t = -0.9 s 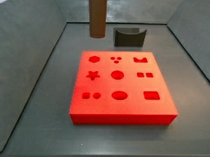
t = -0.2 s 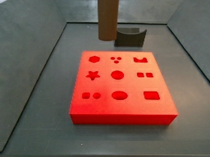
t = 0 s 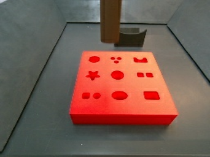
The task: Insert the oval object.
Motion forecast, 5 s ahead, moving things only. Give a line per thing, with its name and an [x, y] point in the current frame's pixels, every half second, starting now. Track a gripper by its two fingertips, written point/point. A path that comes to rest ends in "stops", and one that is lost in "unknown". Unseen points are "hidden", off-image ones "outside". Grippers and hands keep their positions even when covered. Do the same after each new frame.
brown oval peg: [110, 21] [126, 28] [135, 30] [134, 31] [137, 34] [138, 38] [134, 50] [129, 58] [125, 64] [126, 64] [126, 73]
gripper: outside outside outside outside outside [156, 13]/[129, 11] [149, 32]/[125, 31] [144, 42]/[121, 40] [139, 47]/[117, 46] [140, 49]/[117, 47] [139, 62]/[118, 60]

